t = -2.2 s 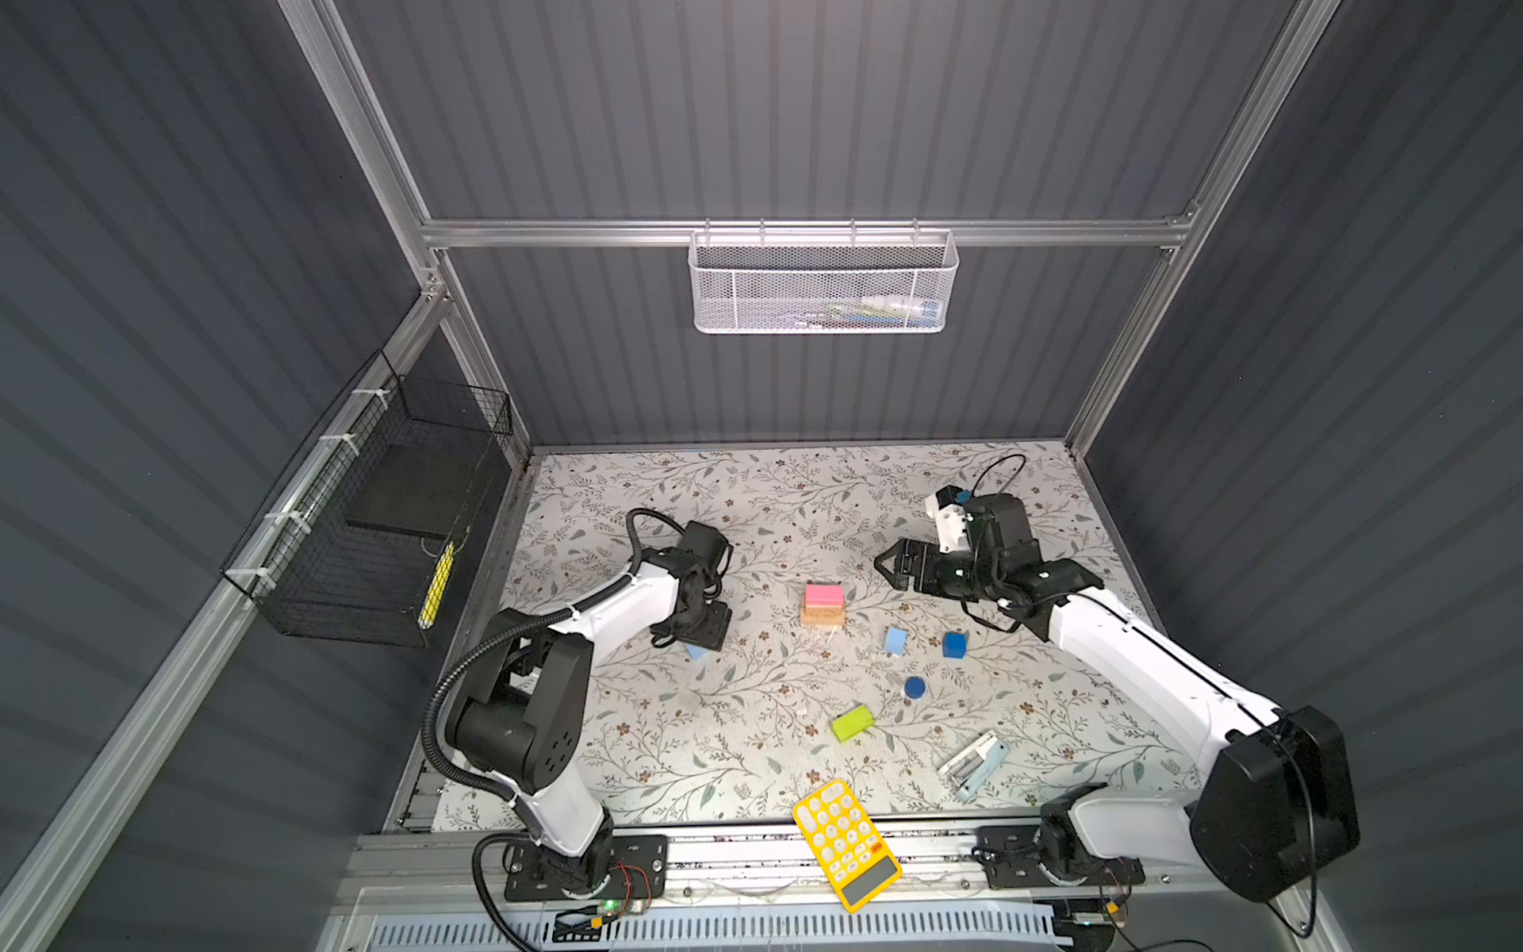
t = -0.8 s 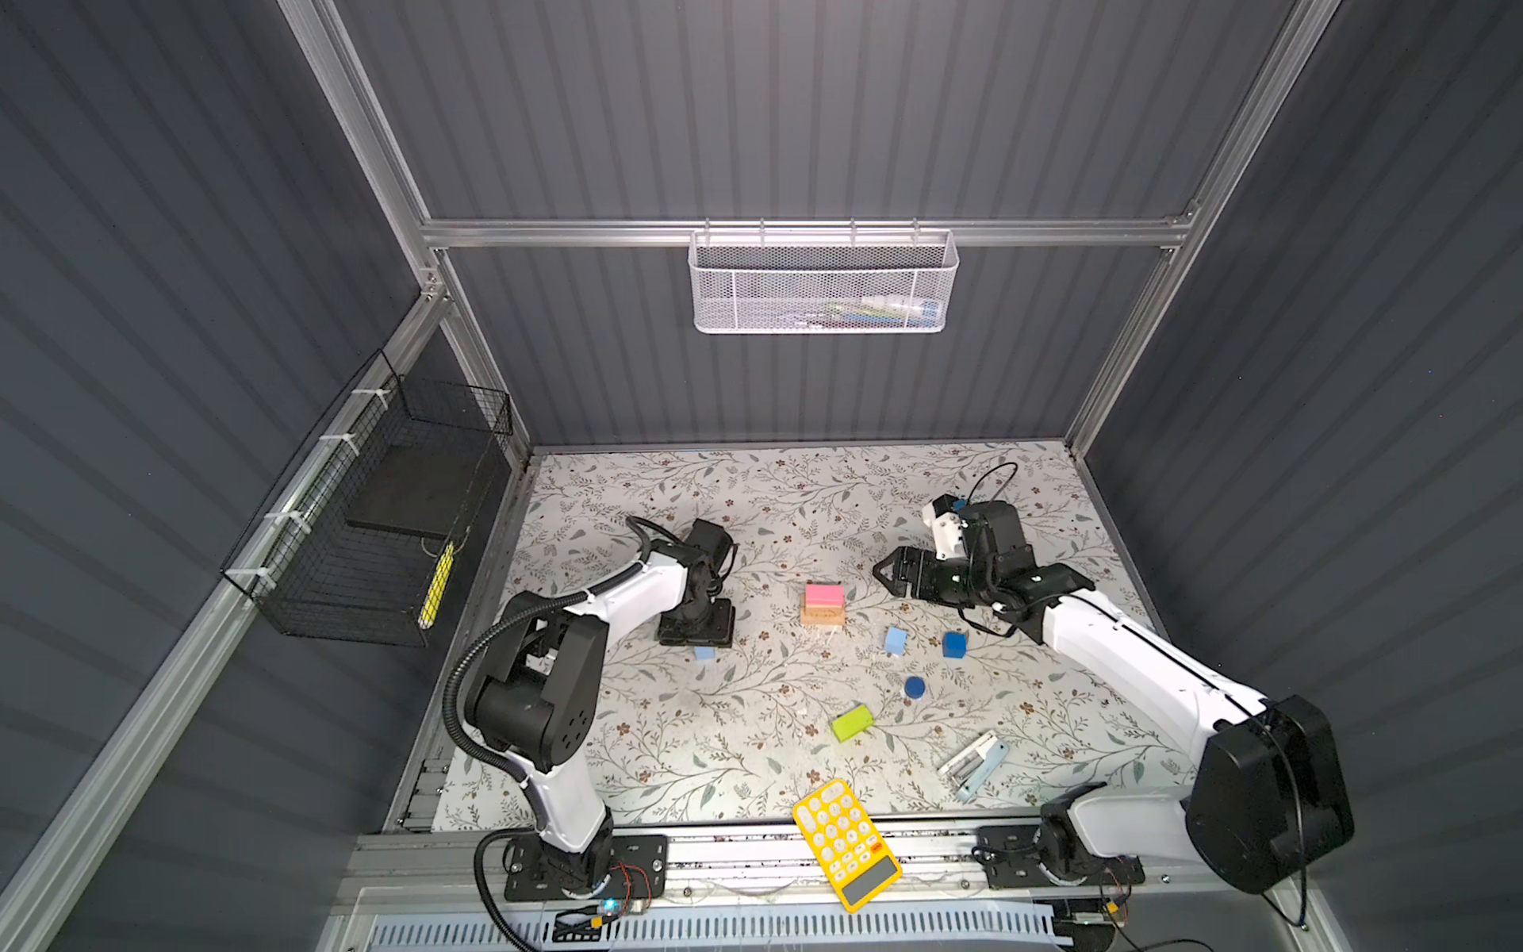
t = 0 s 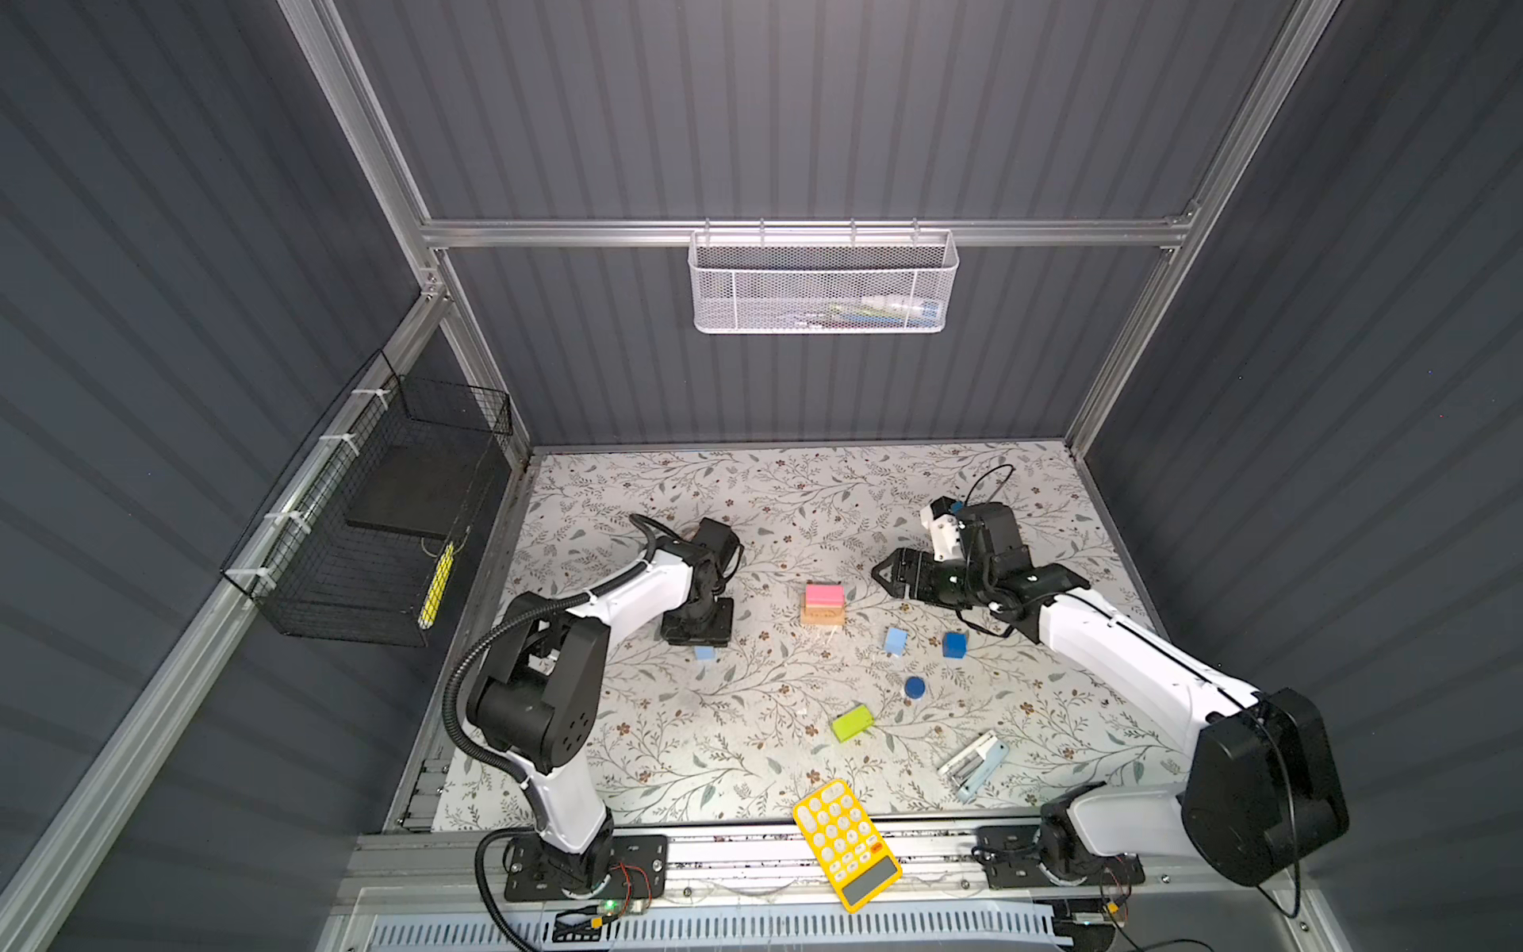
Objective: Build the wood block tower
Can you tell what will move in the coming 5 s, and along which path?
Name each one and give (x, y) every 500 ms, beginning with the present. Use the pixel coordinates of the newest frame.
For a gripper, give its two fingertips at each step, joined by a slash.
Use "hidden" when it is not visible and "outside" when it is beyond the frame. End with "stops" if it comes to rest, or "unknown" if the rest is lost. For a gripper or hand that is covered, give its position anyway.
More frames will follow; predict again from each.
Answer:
light blue cube: (704, 650) (704, 650) hidden hidden (804, 585) stops
robot's left gripper: (694, 643)/(720, 644) (696, 645)/(718, 646) (700, 640)/(717, 640) (729, 580)/(747, 580) (781, 587)/(797, 589) (802, 576)/(819, 578) stops
robot's right gripper: (873, 573)/(912, 582) (873, 575)/(911, 585) (873, 576)/(910, 586) (878, 582)/(916, 592) (896, 593)/(934, 605) stops

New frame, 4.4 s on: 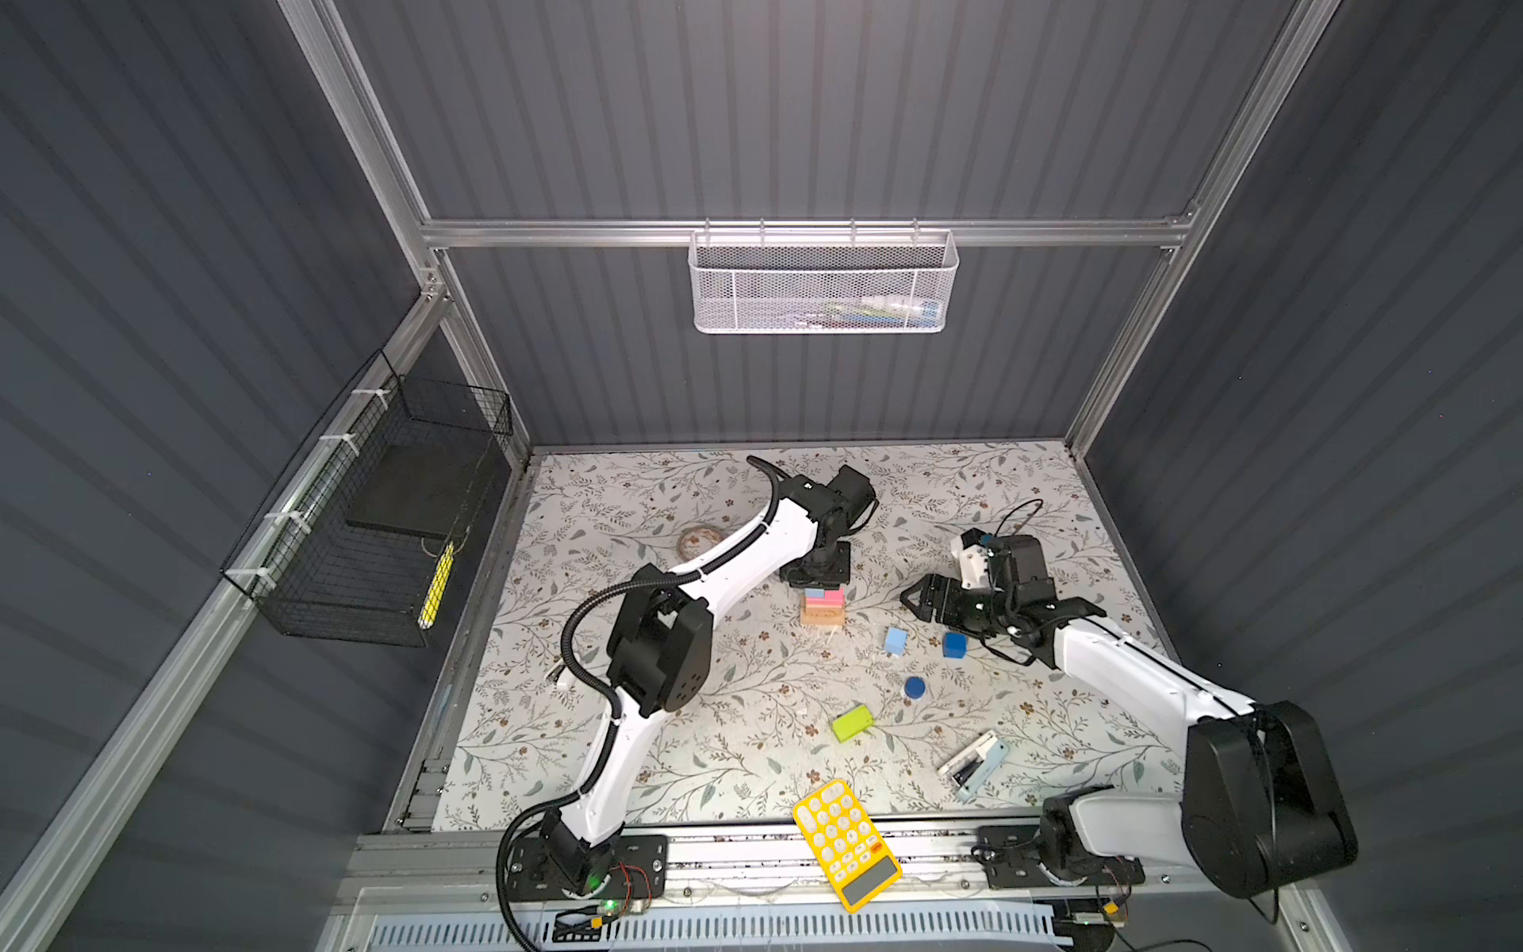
robot's left gripper: (808, 585)/(825, 585) (809, 585)/(826, 586) (810, 585)/(827, 586) (809, 586)/(826, 587) (809, 586)/(826, 587) (807, 586)/(828, 587) (802, 586)/(832, 587) (795, 545)/(837, 548) (736, 517)/(779, 516) (726, 529)/(768, 532) (706, 544)/(748, 546)
robot's right gripper: (902, 597)/(937, 610) (901, 599)/(936, 612) (900, 600)/(935, 612) (899, 599)/(933, 612) (899, 599)/(933, 612) (899, 600)/(934, 614) (899, 601)/(933, 615) (894, 604)/(928, 616) (888, 614)/(927, 623) (877, 631)/(918, 640) (874, 634)/(913, 645)

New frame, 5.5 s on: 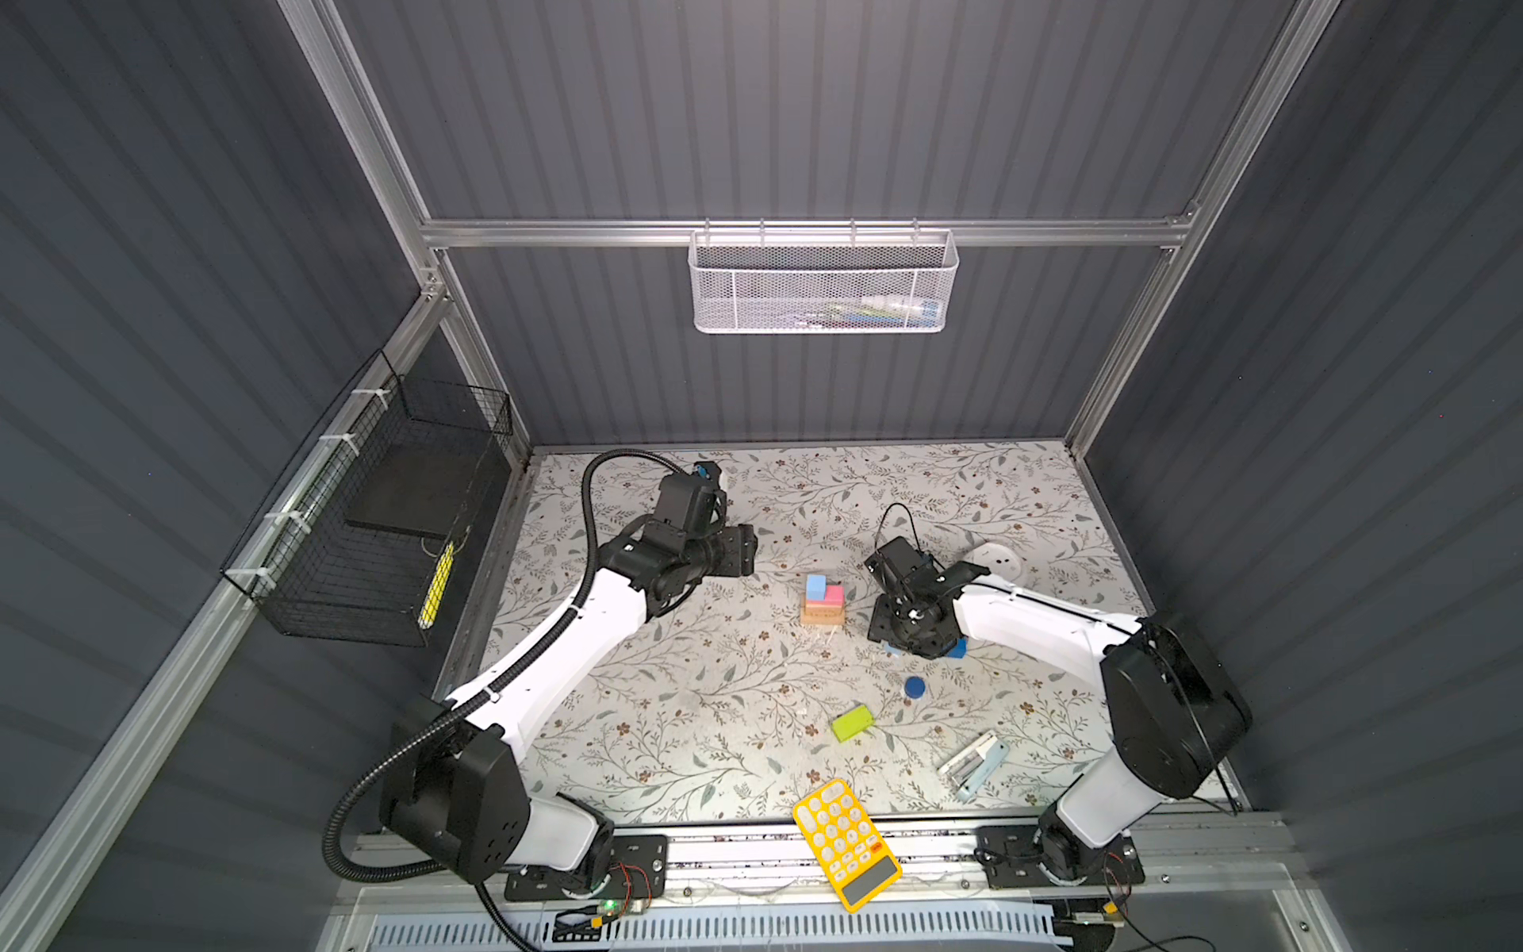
light blue cube: (895, 640) hidden hidden hidden (894, 638) (879, 611) (862, 588) (845, 582) stops
robot's left gripper: (713, 541)/(754, 542) (717, 541)/(758, 543) (720, 541)/(761, 543) (722, 544)/(762, 545) (721, 544)/(761, 545) (722, 545)/(761, 545) (735, 555)/(769, 555) (745, 559)/(776, 558) stops
robot's right gripper: (876, 630)/(911, 641) (880, 628)/(910, 640) (882, 635)/(903, 643) (883, 635)/(902, 642) (884, 633)/(901, 638) (874, 602)/(892, 605) (852, 584)/(870, 586) (834, 578)/(852, 579) stops

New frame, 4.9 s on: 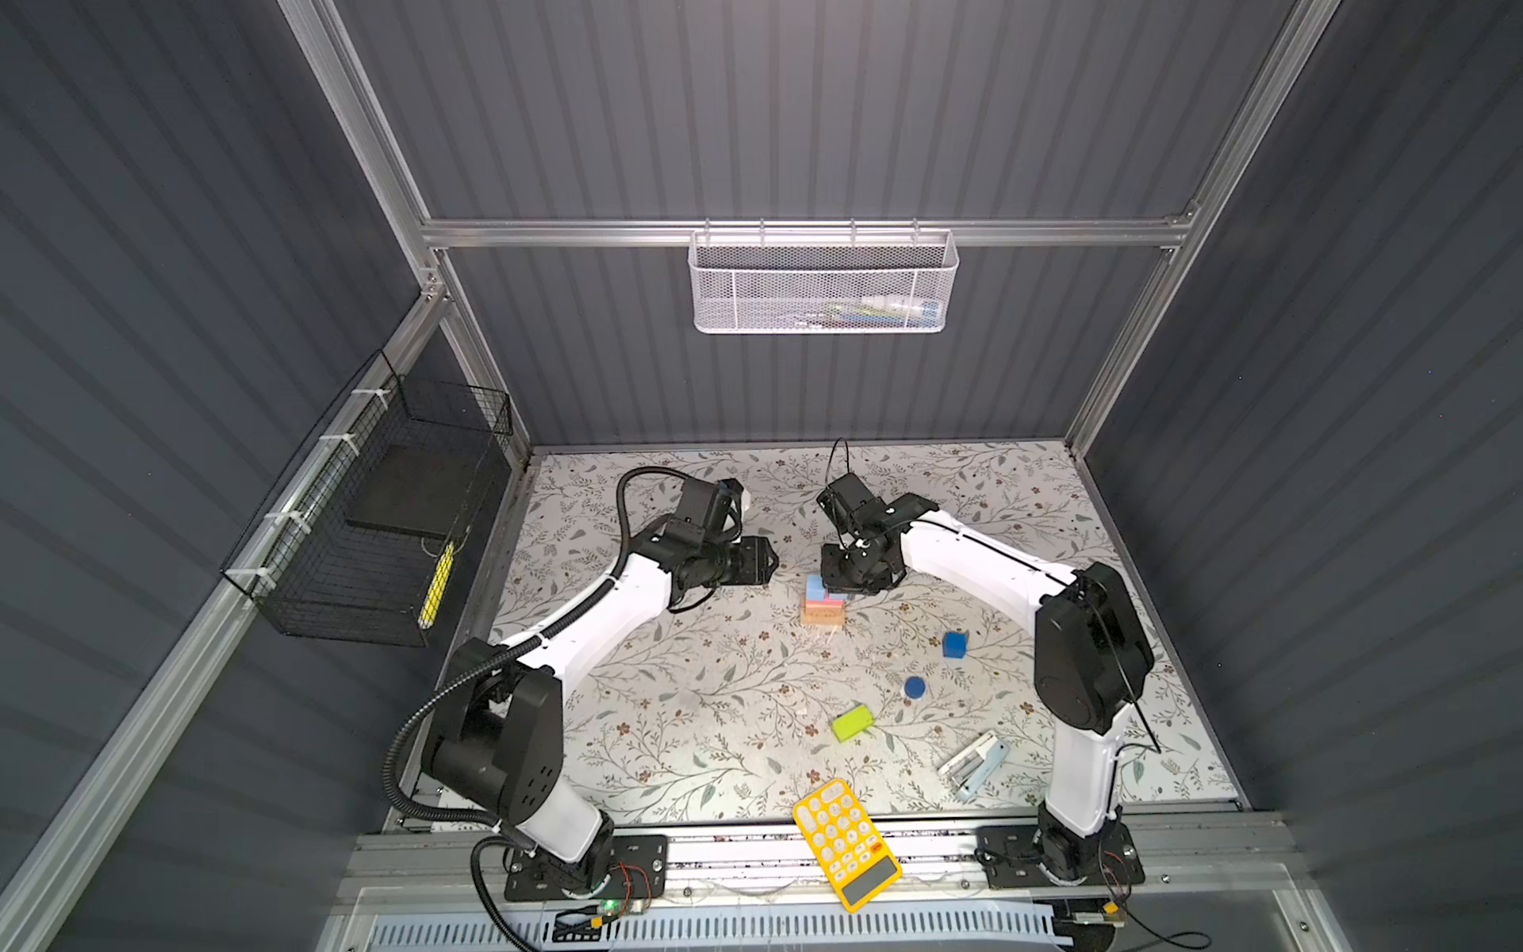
robot's left gripper: (746, 562)/(776, 561) (746, 563)/(776, 562) (746, 563)/(776, 562) (748, 564)/(777, 563) (749, 566)/(779, 565) (755, 566)/(785, 564) (765, 572)/(792, 568) (781, 585)/(804, 582) (797, 579)/(819, 576) stops
robot's right gripper: (828, 585)/(847, 586) (826, 585)/(847, 586) (825, 585)/(848, 586) (825, 584)/(849, 585) (824, 575)/(853, 577) (823, 566)/(878, 571) (841, 576)/(896, 585) (865, 581)/(917, 594) stops

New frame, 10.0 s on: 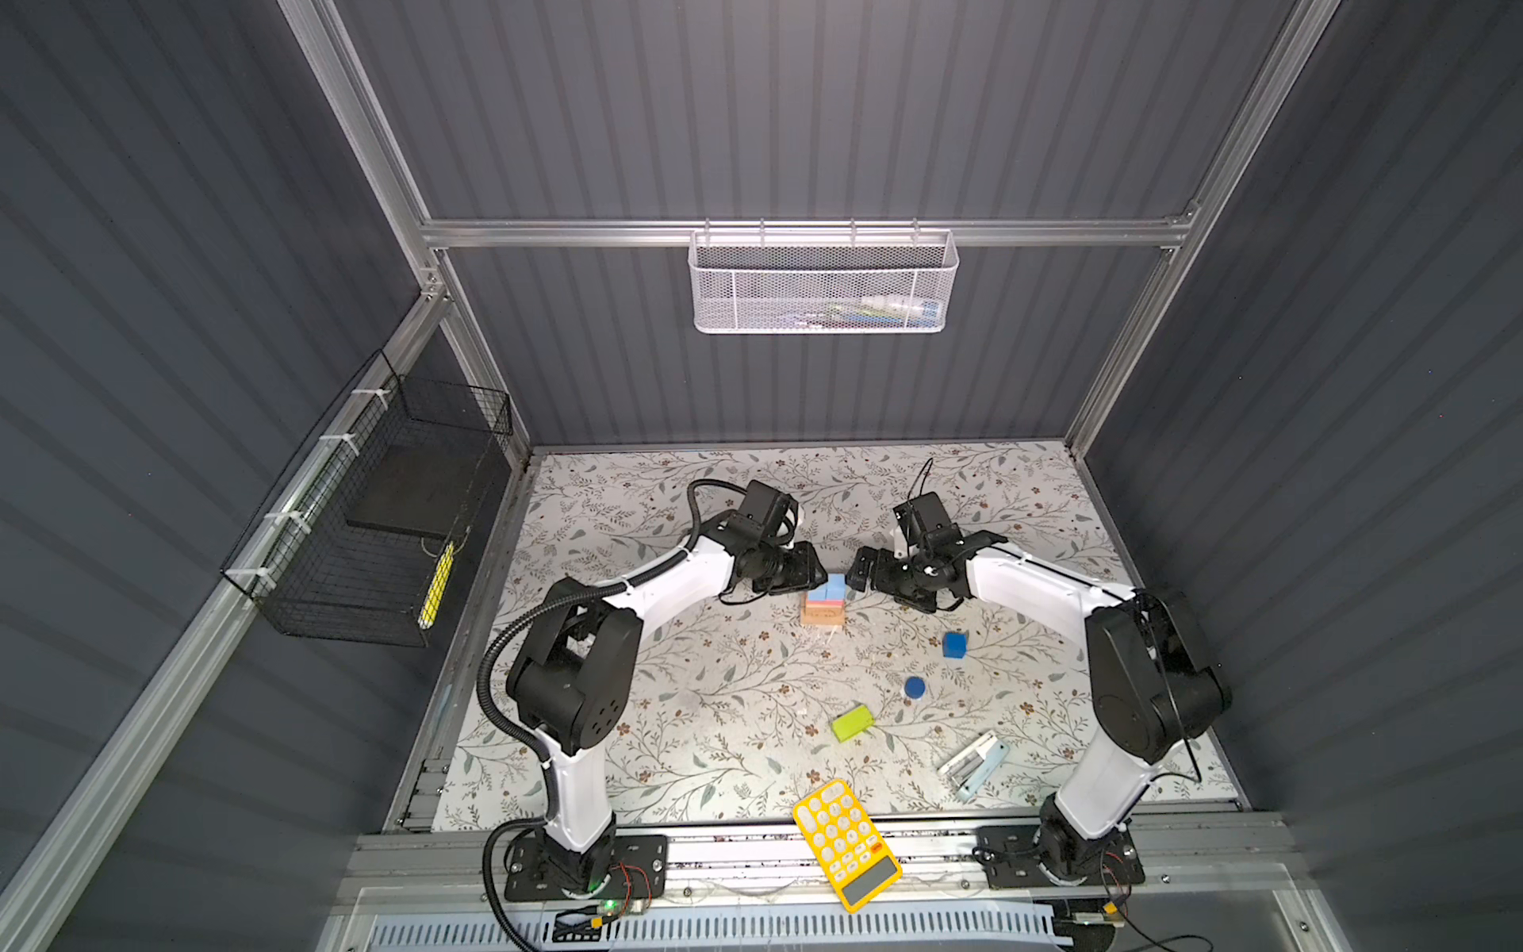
robot's left gripper: (809, 582)/(828, 579) (808, 582)/(829, 579) (803, 582)/(829, 578) (799, 578)/(826, 574) (786, 562)/(814, 558) (771, 560)/(800, 557) (760, 566)/(790, 564) (741, 568)/(772, 565) (728, 571)/(761, 569) stops
robot's right gripper: (846, 580)/(894, 596) (845, 580)/(894, 596) (847, 580)/(896, 596) (859, 566)/(909, 582) (883, 573)/(933, 590) (958, 524)/(999, 559) (906, 570)/(944, 584) (851, 705)/(900, 692) (831, 721)/(881, 700) (826, 728)/(876, 704) (829, 735)/(874, 712)

